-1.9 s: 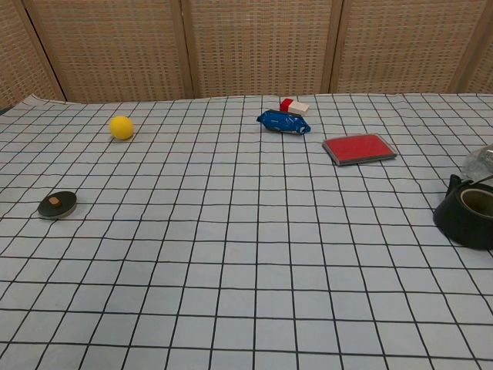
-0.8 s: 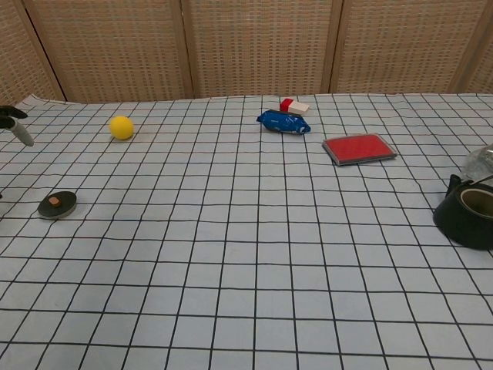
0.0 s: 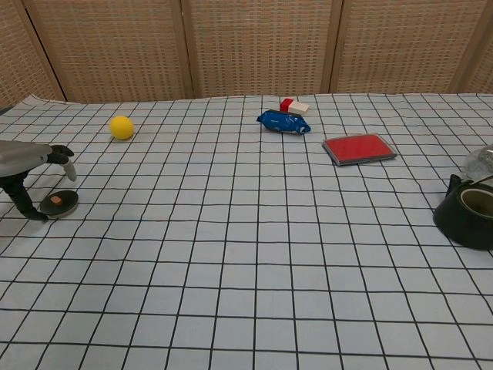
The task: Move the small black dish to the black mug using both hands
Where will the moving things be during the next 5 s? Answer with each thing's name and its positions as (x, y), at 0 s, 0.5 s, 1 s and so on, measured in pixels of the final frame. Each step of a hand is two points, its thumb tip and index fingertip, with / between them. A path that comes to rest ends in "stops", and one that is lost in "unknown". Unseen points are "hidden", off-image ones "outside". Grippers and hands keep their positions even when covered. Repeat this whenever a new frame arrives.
small black dish with brown knob: (59, 204) (61, 203) (68, 198) (141, 163) (233, 166) (279, 180) stops
left robot hand: (47, 218)/(74, 180) (55, 221)/(77, 189) (62, 213)/(84, 184) (135, 178)/(156, 150) (226, 181)/(245, 155) (263, 190)/(296, 136) (198, 170)/(229, 103) (19, 170)/(46, 80) (2, 170)/(18, 73) (0, 172)/(20, 77) (0, 173)/(20, 78)
right robot hand: outside outside outside outside outside outside outside outside (422, 137)/(395, 76) (346, 166)/(325, 120) (300, 184)/(283, 148)

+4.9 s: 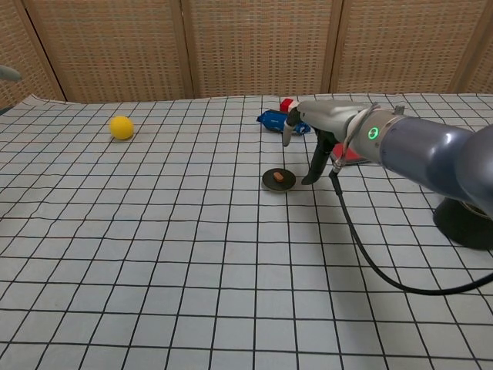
small black dish with brown knob: (279, 180) (279, 180) (279, 180) (279, 180) (283, 171) (328, 154) (410, 145) (446, 162) (464, 173) (473, 183) (480, 193)
left robot hand: (0, 173)/(20, 78) (0, 173)/(20, 78) (0, 174)/(21, 79) (0, 174)/(22, 79) (0, 172)/(20, 76) (0, 164)/(13, 68) (0, 156)/(5, 57) (0, 158)/(8, 60) (0, 162)/(12, 65) (0, 165)/(15, 67) (0, 166)/(16, 69)
right robot hand: (303, 183)/(285, 145) (288, 189)/(273, 160) (280, 192)/(267, 165) (284, 194)/(270, 166) (287, 187)/(274, 159) (331, 171)/(317, 141) (412, 162)/(397, 130) (449, 180)/(431, 147) (467, 192)/(447, 158) (476, 202)/(456, 166) (487, 207)/(463, 169)

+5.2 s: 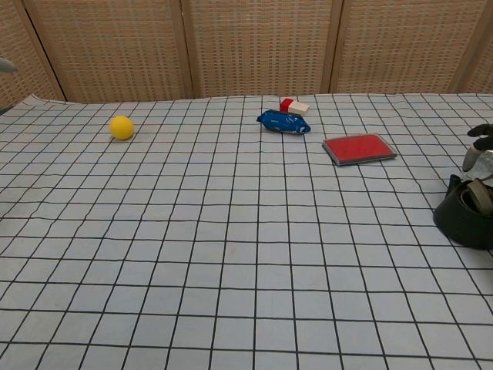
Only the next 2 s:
right robot hand: (491, 210)/(465, 170) (491, 211)/(461, 161) (491, 218)/(468, 174) (491, 227)/(471, 187) (491, 233)/(462, 197)

